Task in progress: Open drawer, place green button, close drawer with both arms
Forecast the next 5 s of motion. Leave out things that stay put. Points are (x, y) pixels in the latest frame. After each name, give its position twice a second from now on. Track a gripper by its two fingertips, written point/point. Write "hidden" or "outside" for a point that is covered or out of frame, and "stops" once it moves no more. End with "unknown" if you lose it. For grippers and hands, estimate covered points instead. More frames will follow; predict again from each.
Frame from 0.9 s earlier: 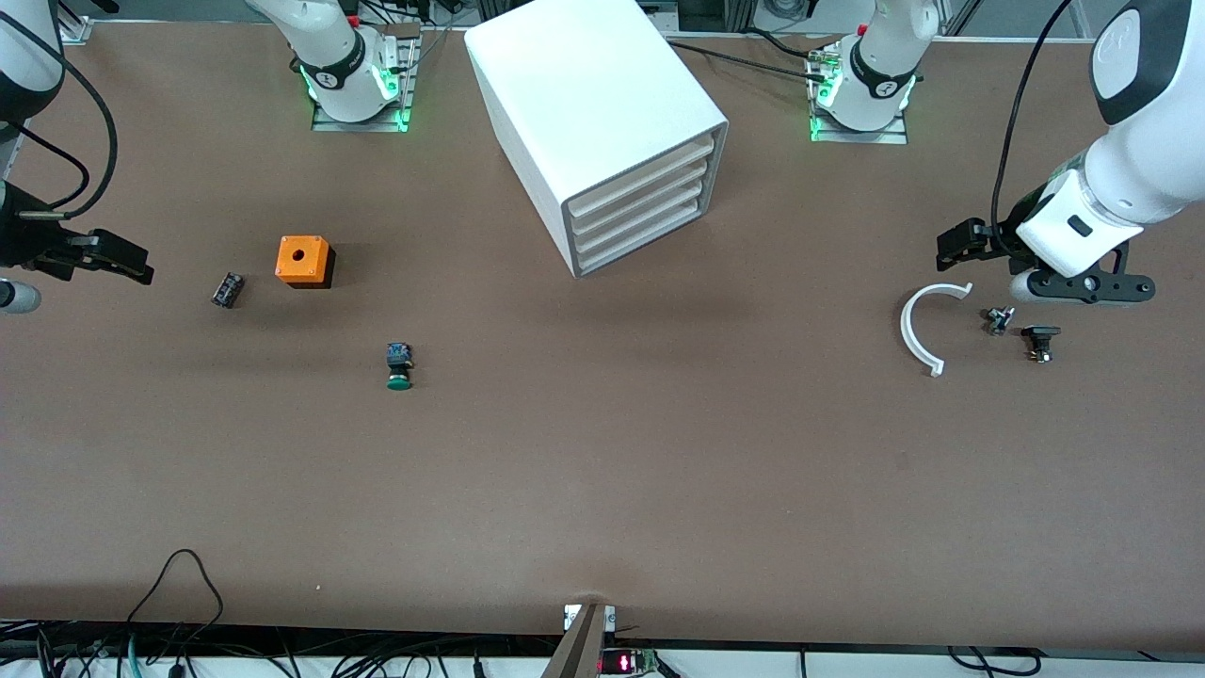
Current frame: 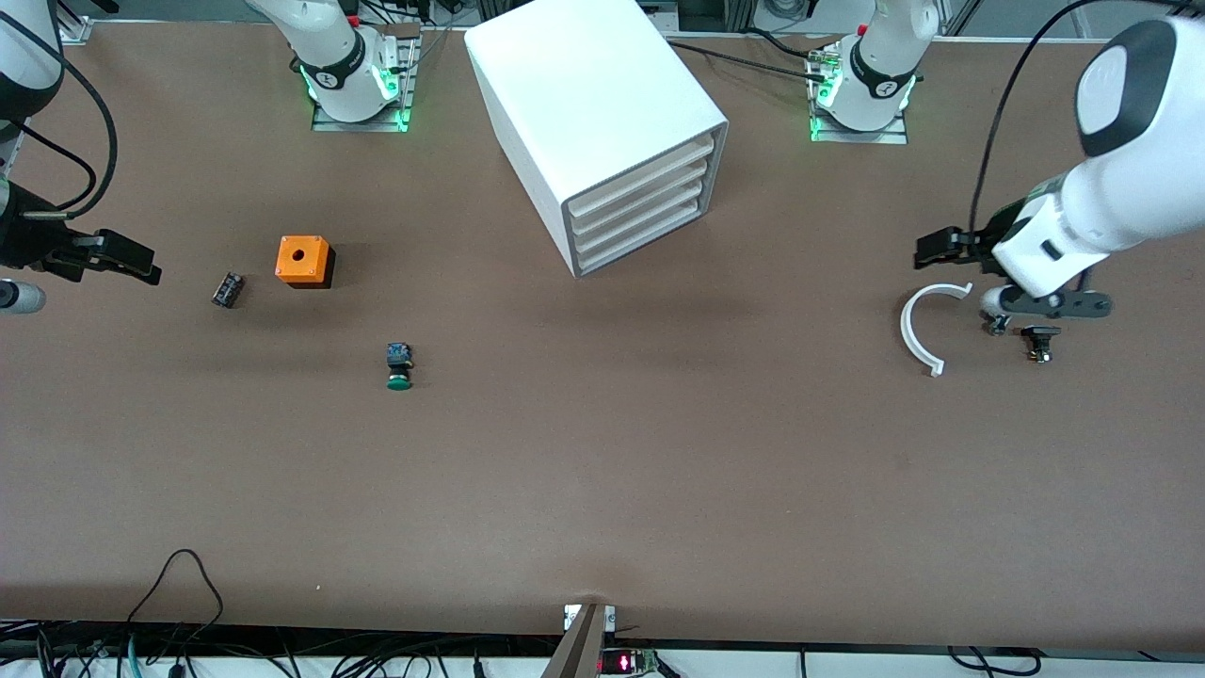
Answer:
green push button: (399, 365) (399, 365) (399, 365) (399, 365) (399, 365) (399, 365) (399, 365) (399, 365) (404, 382) (462, 385) (568, 344)
white drawer: (616, 194) (616, 194) (616, 194) (616, 194) (616, 194) (635, 216) (654, 243) (661, 252) stops
robot's left gripper: (915, 262)/(976, 266) (803, 254)/(845, 254) (691, 252)/(726, 249) (658, 222)/(690, 224) (650, 207)/(681, 211) (665, 237)/(678, 239) (698, 290)/(715, 291) (779, 314)/(816, 322) (928, 277)/(991, 291) (1001, 268)/(1078, 278) (998, 270)/(1074, 280)
robot's right gripper: (84, 275)/(155, 278) (133, 296)/(197, 297) (213, 350)/(273, 348) (283, 373)/(339, 368) (358, 355)/(409, 348) (363, 351)/(412, 346) (371, 349)/(419, 347) (382, 354)/(417, 352) (392, 376)/(413, 374) (438, 395)/(459, 382) (557, 350)/(573, 329)

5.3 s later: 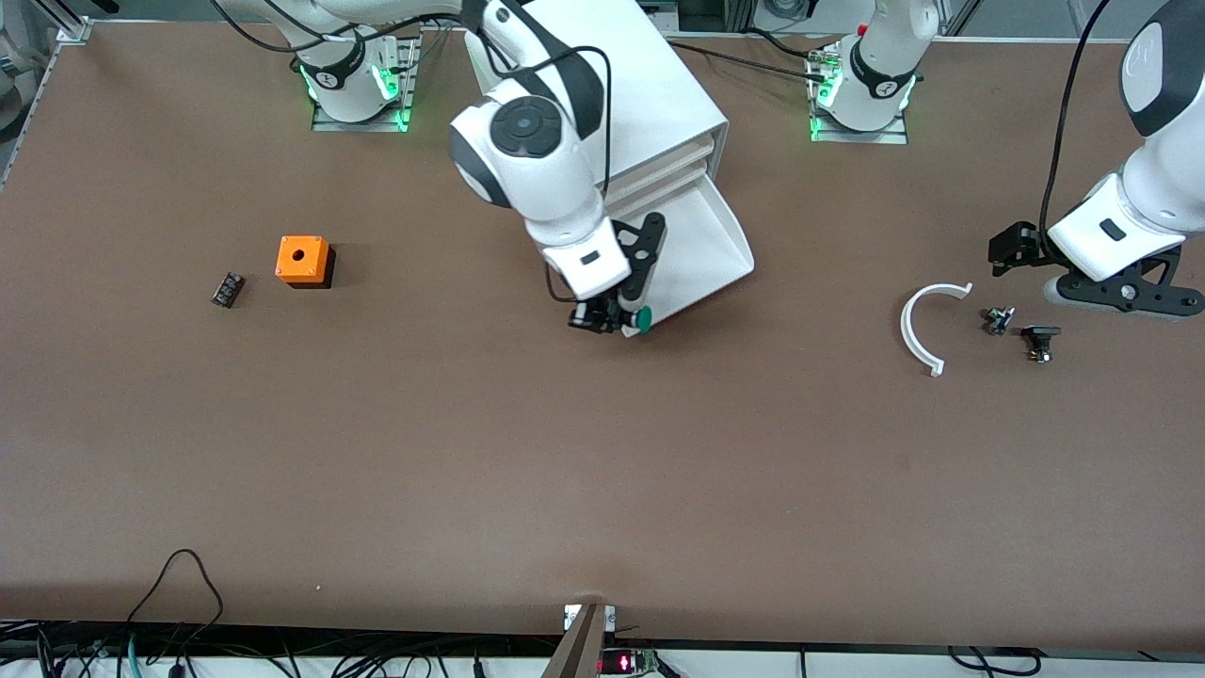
green push button: (625, 316) (651, 277) (661, 266) (657, 269) (657, 269) (657, 269) (657, 269) (648, 253) (638, 235) hidden hidden
white drawer: (661, 252) (661, 252) (661, 252) (661, 252) (661, 252) (661, 252) (661, 252) (650, 236) (631, 211) (617, 196) (616, 194)
robot's left gripper: (998, 270)/(1074, 280) (996, 271)/(1071, 281) (991, 274)/(1065, 285) (988, 276)/(1061, 286) (964, 289)/(1033, 299) (859, 357)/(913, 361) (758, 348)/(805, 343) (692, 307)/(738, 304) (657, 252)/(703, 254) (648, 237)/(693, 237) (758, 320)/(807, 318)
robot's right gripper: (606, 330)/(614, 308) (641, 296)/(637, 275) (650, 280)/(644, 261) (655, 290)/(649, 252) (652, 305)/(652, 255) (551, 349)/(579, 293) (364, 388)/(426, 345) (246, 364)/(322, 356) (62, 309)/(130, 320) (84, 300)/(160, 302) (97, 278)/(170, 280)

